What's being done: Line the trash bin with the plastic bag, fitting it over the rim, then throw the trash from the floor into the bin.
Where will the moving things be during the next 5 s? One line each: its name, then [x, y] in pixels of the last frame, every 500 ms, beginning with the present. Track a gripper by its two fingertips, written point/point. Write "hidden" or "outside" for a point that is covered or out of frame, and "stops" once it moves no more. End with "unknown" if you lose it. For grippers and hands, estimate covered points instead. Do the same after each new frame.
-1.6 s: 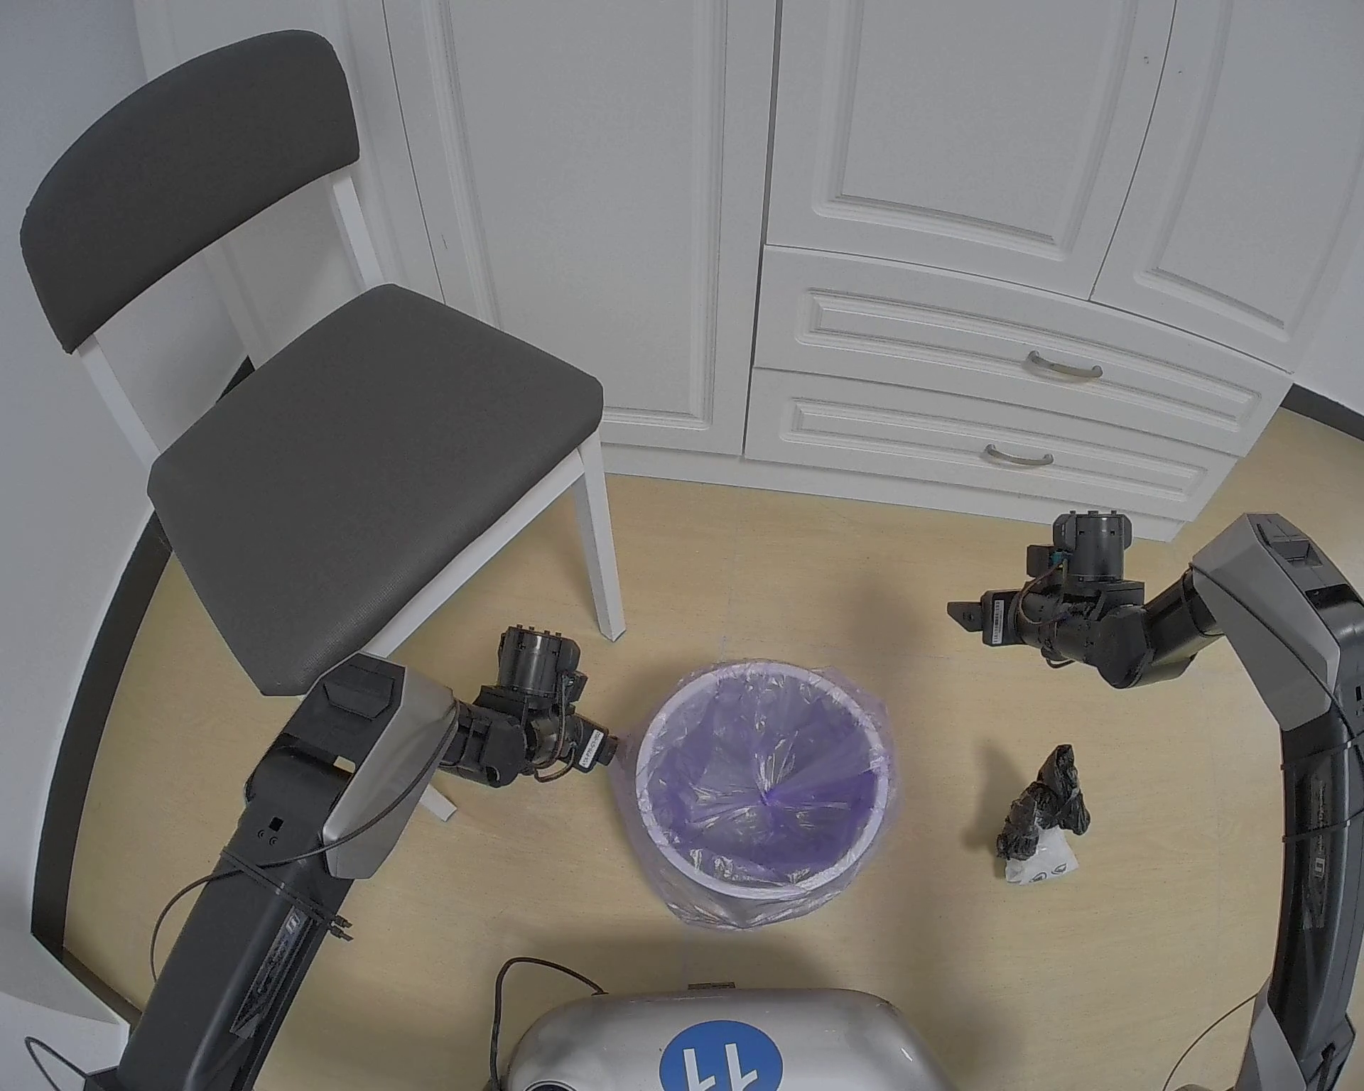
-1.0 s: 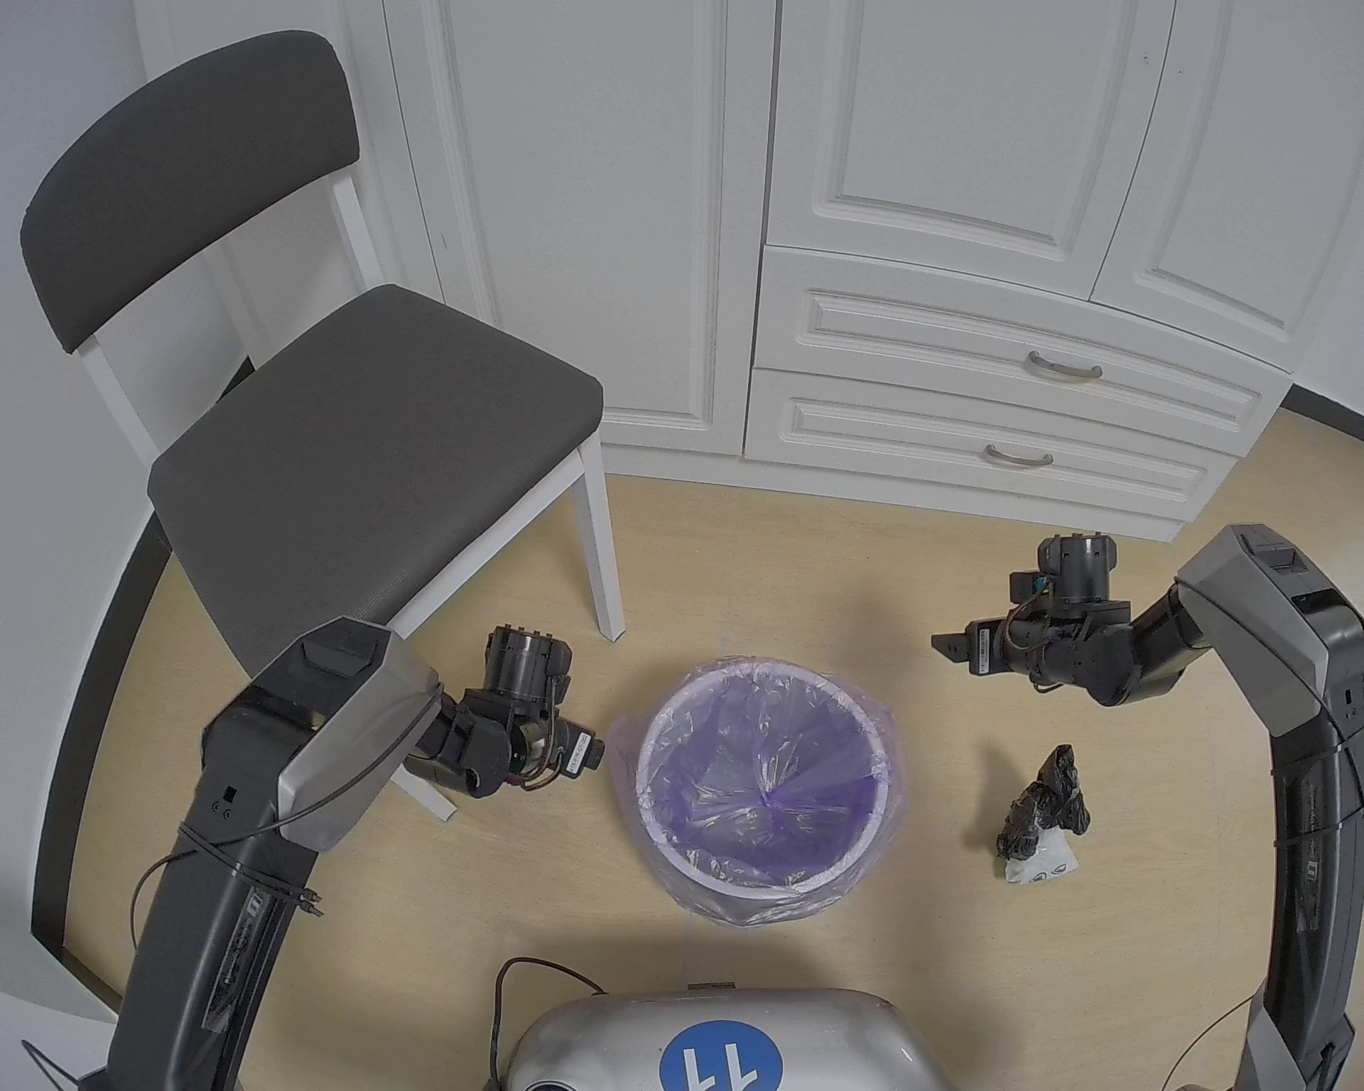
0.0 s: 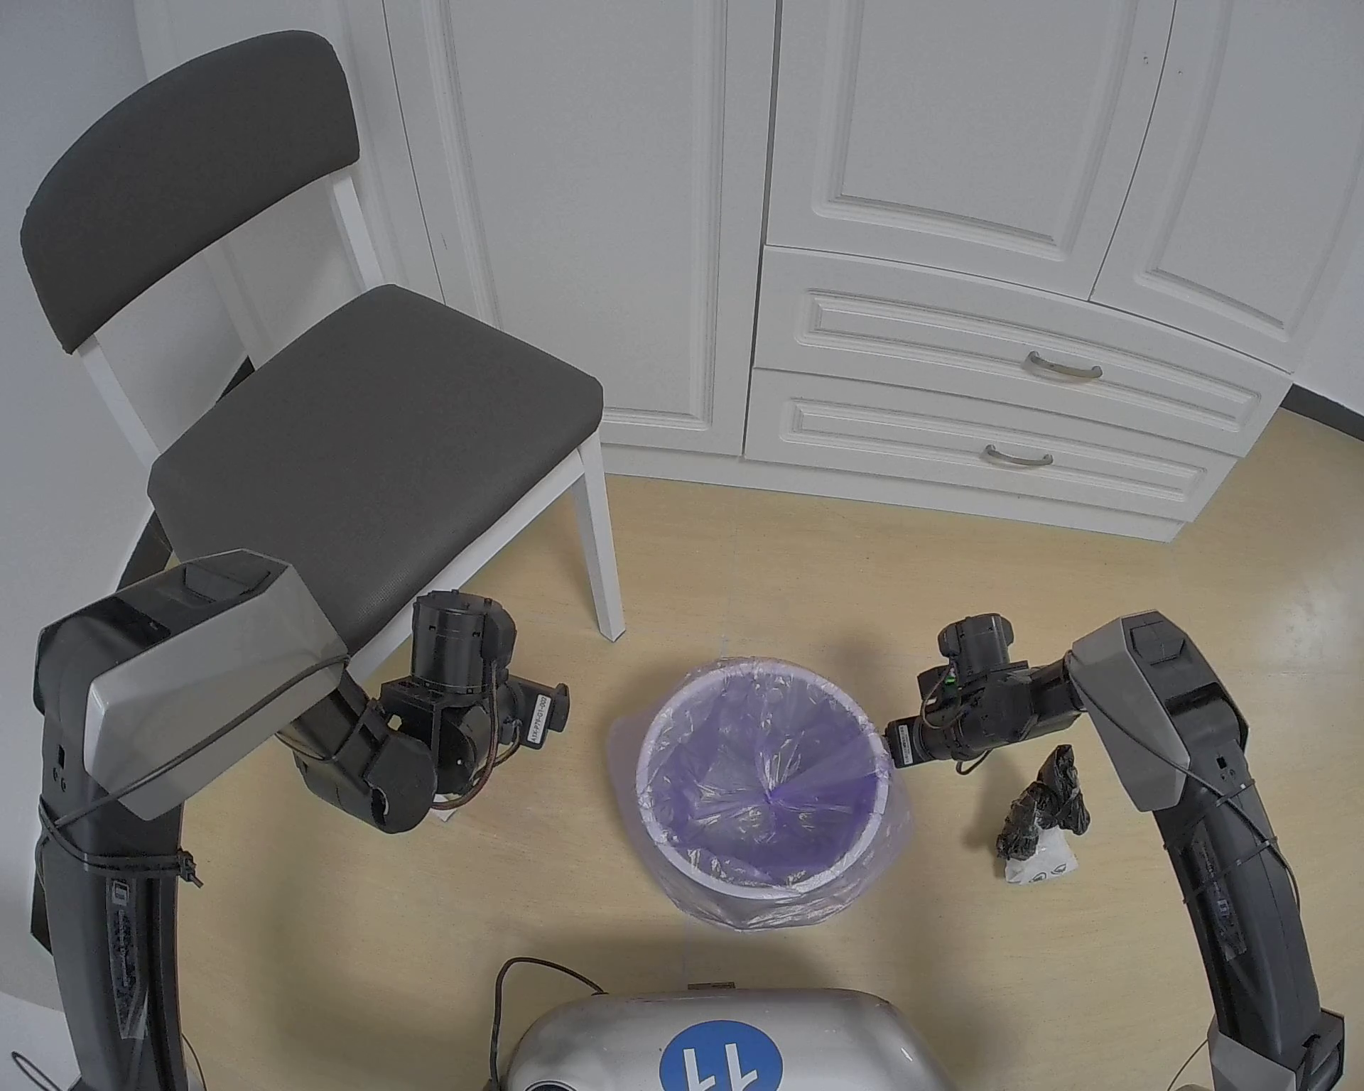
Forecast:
robot's left gripper: [464, 658]/[559, 688] [465, 643]/[562, 672] [454, 635]/[552, 662] [443, 642]/[541, 669] [443, 643]/[541, 671] [443, 637]/[540, 664] [445, 638]/[544, 665] [437, 649]/[539, 679] [393, 706]/[506, 740] [338, 702]/[458, 720] [302, 663]/[425, 688]
robot's right gripper: [861, 755]/[926, 741] [849, 725]/[914, 721] [884, 684]/[951, 680] [908, 760]/[966, 727] [883, 775]/[940, 745] [852, 754]/[912, 733] [845, 708]/[907, 707] [890, 719]/[955, 702] [963, 706]/[1040, 677] [1055, 624]/[1135, 604] [1087, 602]/[1164, 576]

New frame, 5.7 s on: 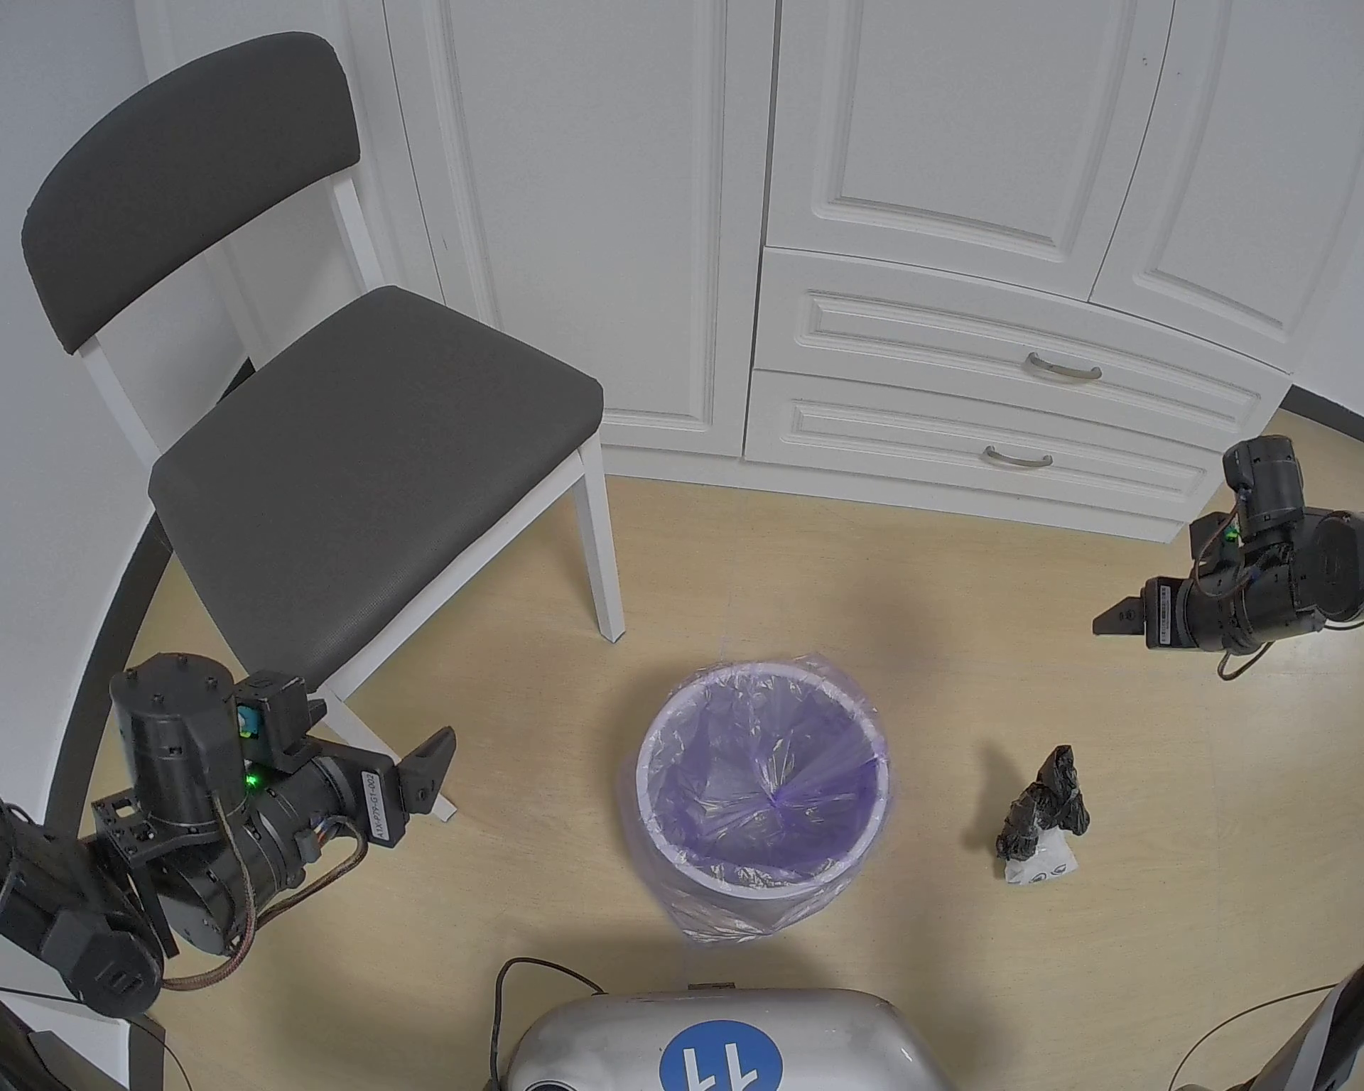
crumpled black wrapper with white label: [1044, 820] [1044, 820] [1044, 820] [1044, 820] [1044, 820] [1041, 823] [1036, 827] [1040, 793] [1070, 754] [1117, 662] [1120, 563]
robot's left gripper: [324, 709]/[446, 734] [313, 717]/[433, 722] [306, 698]/[426, 699] [312, 708]/[432, 712] [322, 720]/[443, 726] [327, 725]/[447, 733] [327, 726]/[447, 733] [325, 725]/[446, 734] [309, 706]/[431, 715] [277, 686]/[398, 697] [256, 670]/[376, 682]
robot's right gripper: [1101, 628]/[1179, 633] [1108, 647]/[1183, 643] [1056, 746]/[1124, 740] [1032, 777]/[1098, 778] [1019, 773]/[1083, 786] [1004, 789]/[1068, 800] [1010, 797]/[1060, 806] [1044, 773]/[1048, 774] [1075, 728]/[1080, 729] [1126, 640]/[1132, 639] [1175, 529]/[1182, 527]

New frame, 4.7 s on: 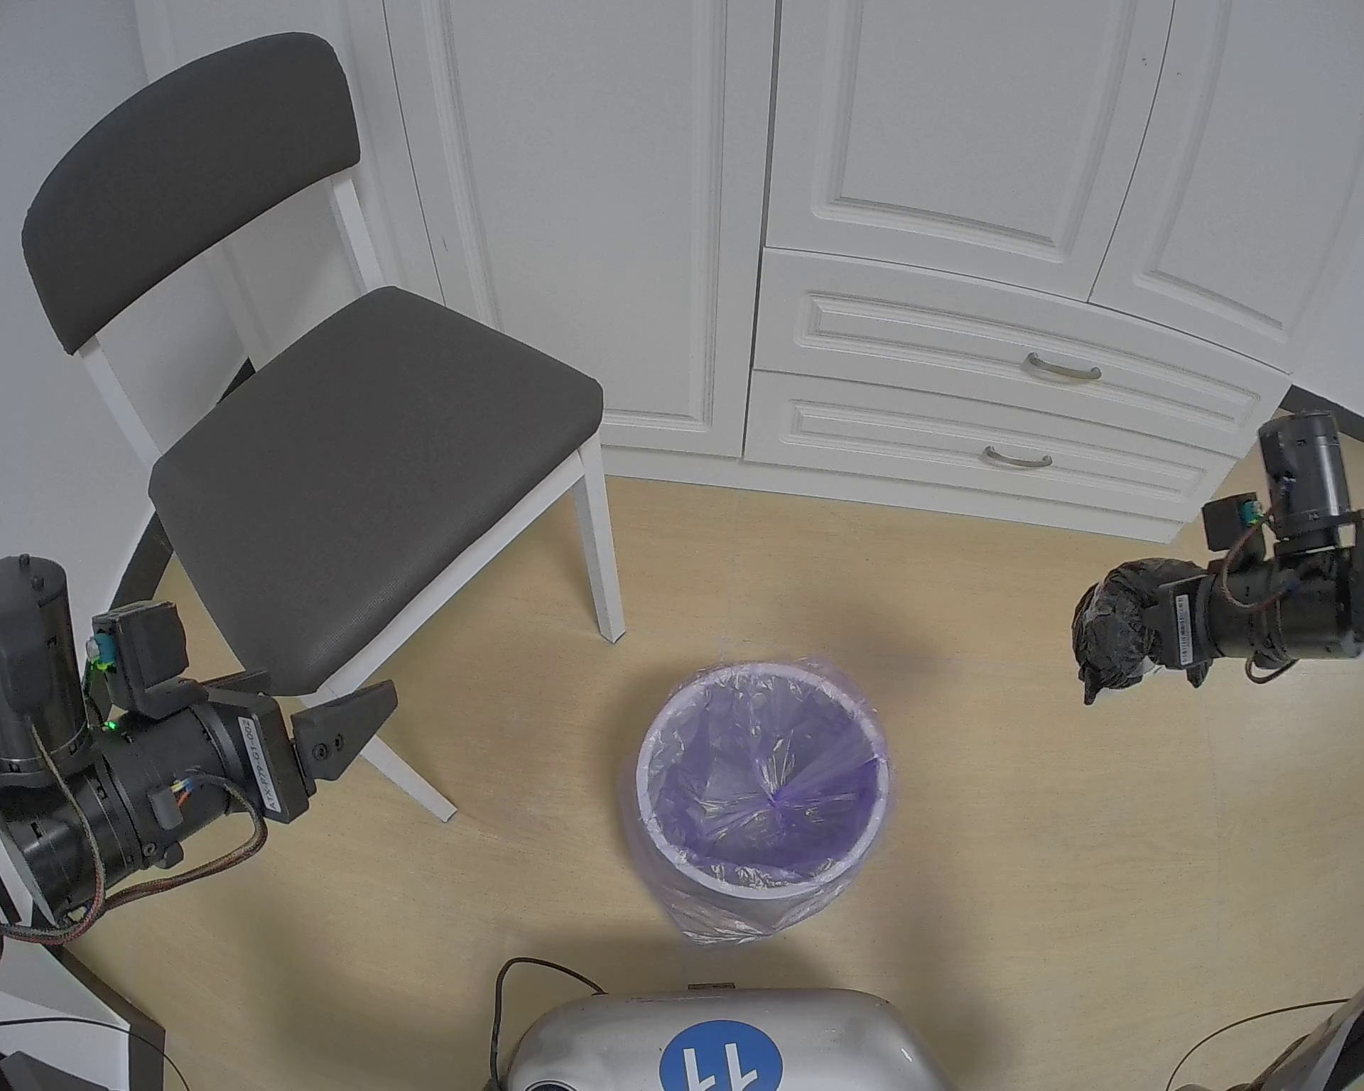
crumpled black wrapper with white label: [1136, 624] [1109, 523] [1082, 421] [1052, 501] [1010, 588] [938, 677] [827, 782] [776, 777] [754, 777] [773, 790] [758, 780]
robot's left gripper: [268, 678]/[388, 689] [250, 665]/[369, 677] [233, 651]/[350, 665] [213, 636]/[327, 647] [183, 621]/[295, 638] [183, 624]/[294, 642] [172, 613]/[284, 627] [140, 603]/[249, 613] [136, 604]/[242, 614] [143, 616]/[249, 628] [142, 617]/[249, 628]
robot's right gripper: [1150, 618]/[1156, 616] [1178, 447]/[1185, 446] [1126, 394]/[1133, 393] [1076, 524]/[1084, 522] [1049, 601]/[1056, 593] [961, 719]/[966, 708] [848, 791]/[851, 781] [774, 788]/[777, 779] [758, 791]/[762, 783] [785, 804]/[788, 796] [755, 781]/[759, 774]

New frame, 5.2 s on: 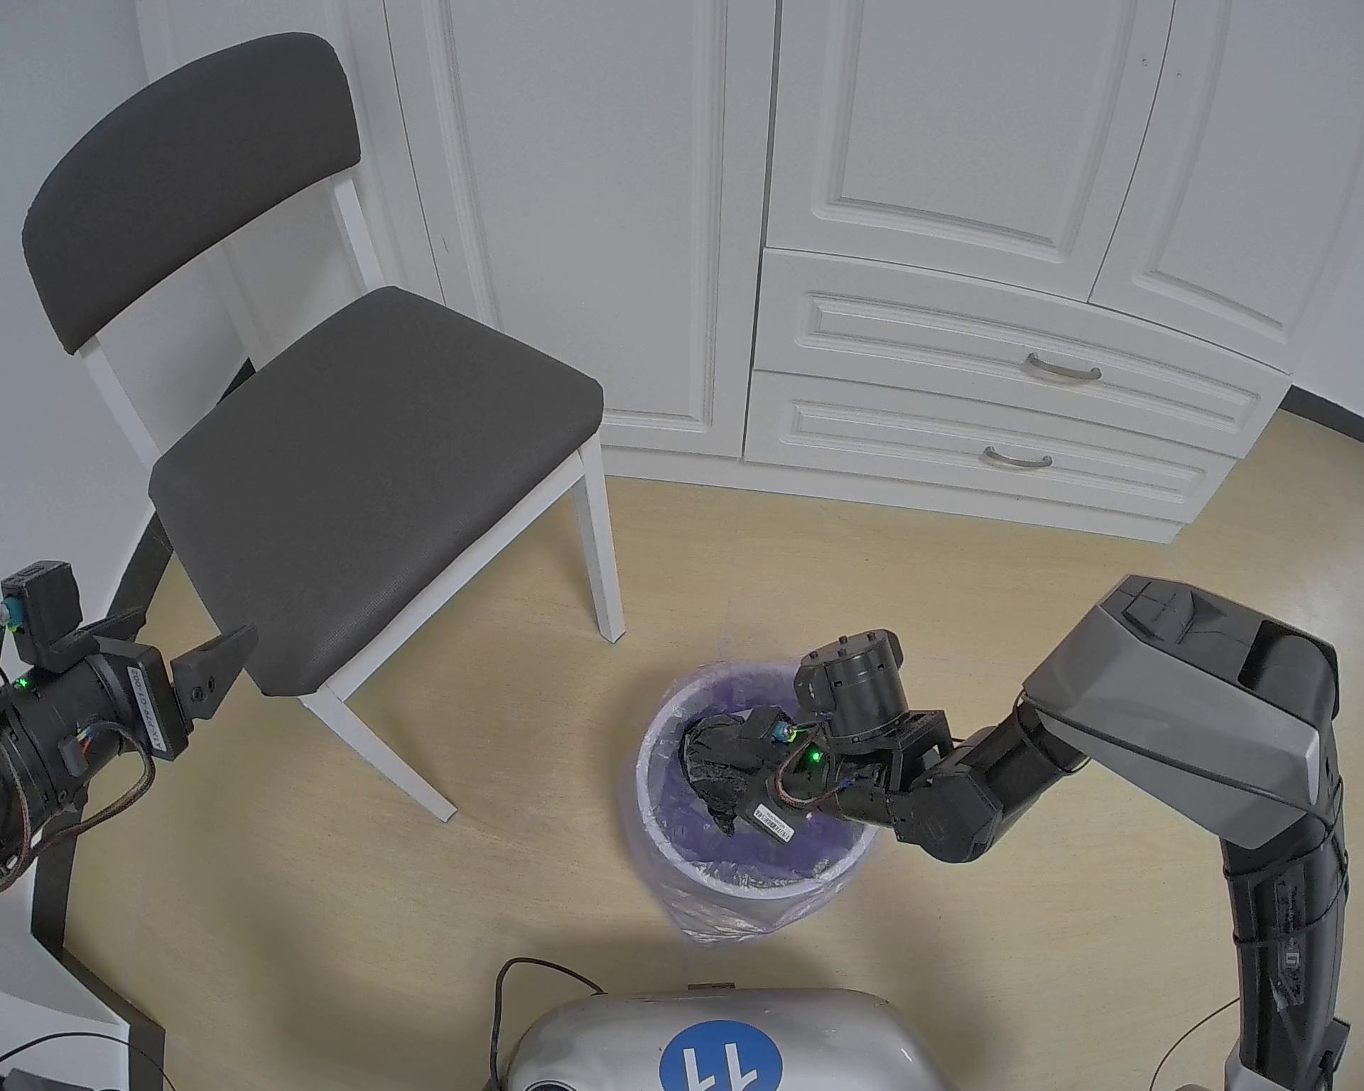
crumpled black wrapper with white label: [744, 769] [792, 801] [774, 800] [762, 789] [759, 783] [756, 780] [757, 781] [764, 790] [771, 799] [755, 802] [735, 808]
robot's right gripper: [739, 765]/[743, 759] [800, 805]/[804, 798] [771, 805]/[775, 799] [753, 779]/[757, 773] [750, 827]/[754, 821] [743, 746]/[747, 741] [763, 781]/[768, 776] [771, 792]/[776, 786] [763, 798]/[767, 793] [730, 799]/[793, 731] [739, 780]/[811, 704]

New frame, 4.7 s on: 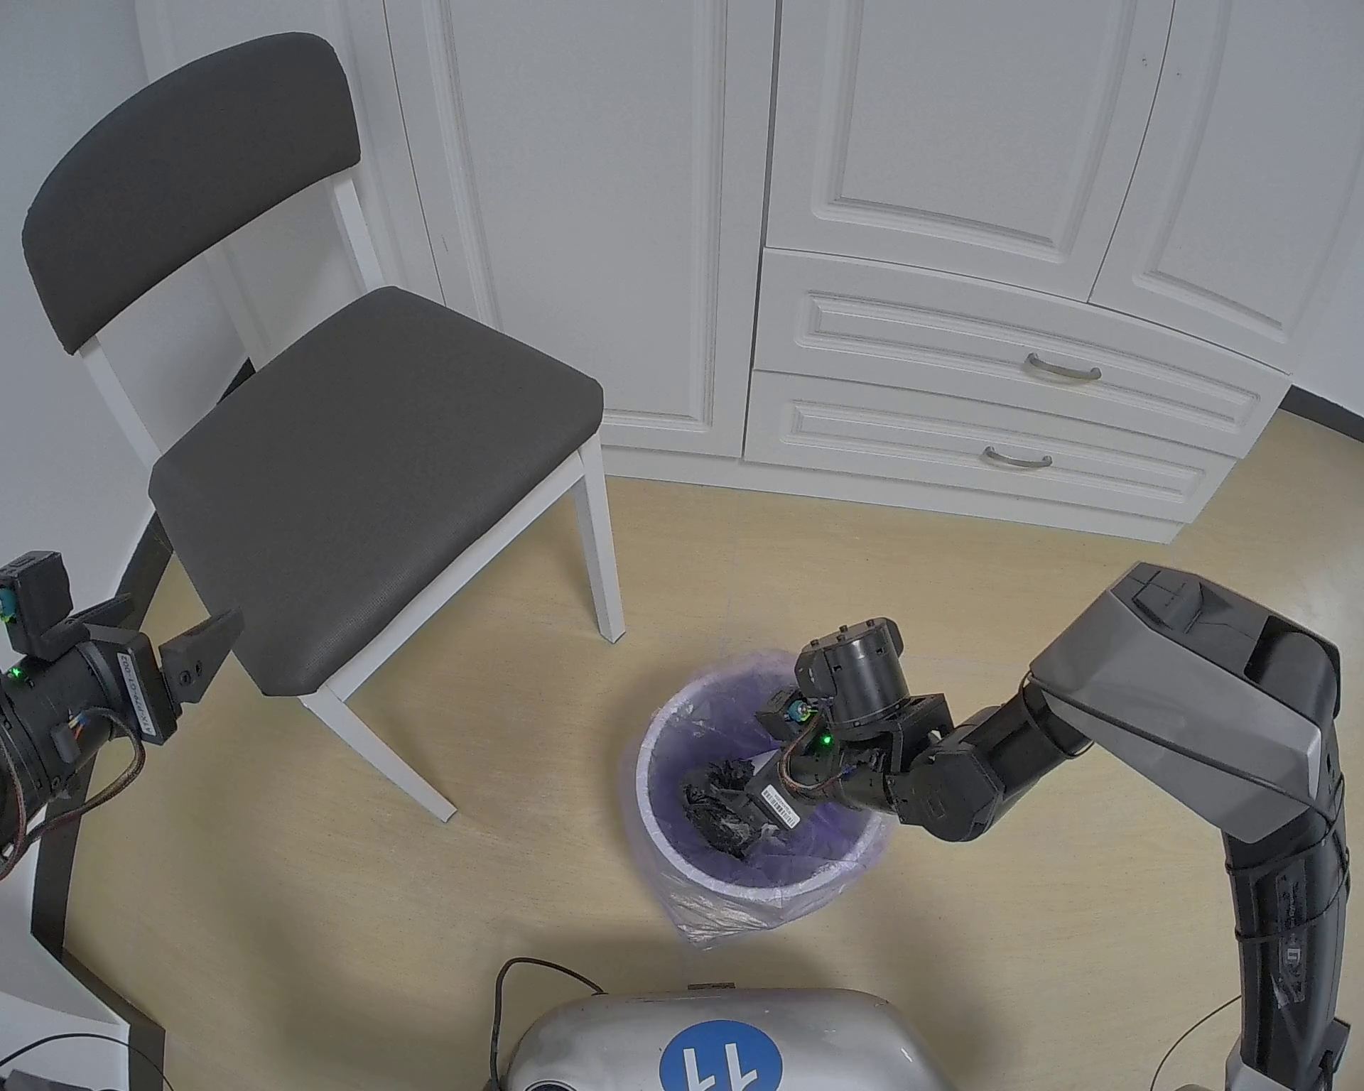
robot's left gripper: [129, 603]/[233, 611] [135, 611]/[239, 621] [162, 649]/[269, 670] [112, 627]/[210, 641] outside/[64, 553] outside outside outside outside/[47, 880] [26, 911]/[107, 927] [45, 913]/[132, 943]
robot's right gripper: [727, 792]/[797, 717] [760, 767]/[836, 690] [894, 699]/[989, 644] [1138, 618]/[1226, 604] [1310, 515]/outside outside outside outside outside [1290, 908]/[1358, 868] [1260, 941]/[1336, 878]

